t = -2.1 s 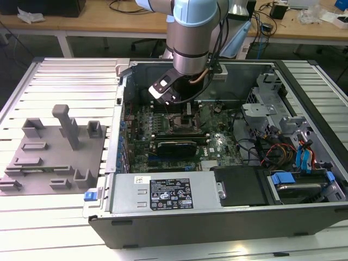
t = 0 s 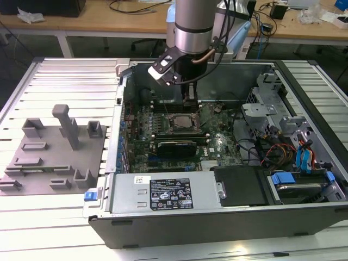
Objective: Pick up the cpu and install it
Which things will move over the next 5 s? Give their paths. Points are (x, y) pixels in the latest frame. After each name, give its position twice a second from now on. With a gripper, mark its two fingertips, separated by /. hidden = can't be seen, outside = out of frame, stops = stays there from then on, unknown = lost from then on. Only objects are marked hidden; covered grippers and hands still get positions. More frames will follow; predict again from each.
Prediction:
gripper: (186, 111)/(186, 110) (186, 110)/(186, 110) (186, 110)/(186, 109) (186, 109)/(186, 109) (186, 109)/(186, 109) (186, 108)/(186, 107) (187, 103)/(187, 103) (187, 101)/(187, 100) (189, 100)/(189, 100) (193, 100)/(193, 100) (200, 100)/(200, 100)

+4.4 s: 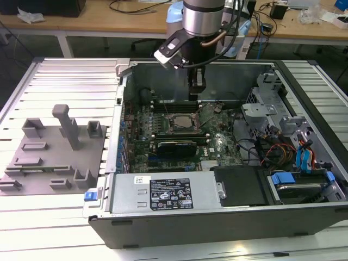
gripper: (192, 100)/(192, 100) (198, 100)/(198, 100) (203, 100)/(203, 100) (210, 100)/(210, 100) (216, 101)/(216, 100) (219, 101)/(219, 101) (221, 101)/(221, 101) (220, 105)/(220, 105) (220, 108)/(220, 107) (219, 111)/(219, 111) (219, 112)/(219, 112)

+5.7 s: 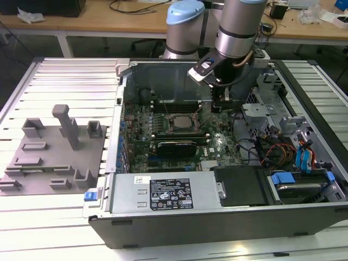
metal CPU socket retention frame: (203, 114) (200, 113) (197, 113) (187, 120) (183, 122) stops
gripper: (214, 112)/(214, 112) (210, 112)/(210, 111) (204, 111)/(204, 111) (199, 111)/(199, 110) (198, 111)/(198, 111) (197, 111)/(197, 111) (192, 113)/(192, 112) (187, 114)/(187, 114) stops

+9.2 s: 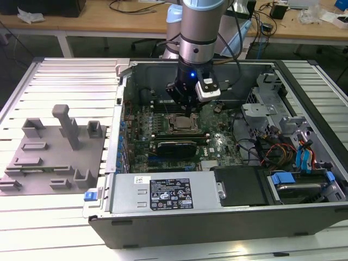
gripper: (188, 116)/(187, 116) (188, 116)/(188, 116) (188, 117)/(188, 117) (186, 118)/(186, 119) (181, 119)/(181, 119) (177, 121)/(177, 121) (173, 123)/(173, 123) stops

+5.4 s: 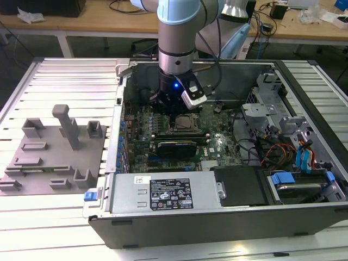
gripper: (172, 124)/(172, 124) (172, 124)/(172, 124) (172, 123)/(172, 123) (172, 121)/(172, 121) (173, 117)/(173, 117) (176, 116)/(176, 116) (185, 116)/(185, 116) (185, 114)/(185, 114) (186, 114)/(185, 114) (185, 114)/(185, 114) (182, 114)/(182, 114)

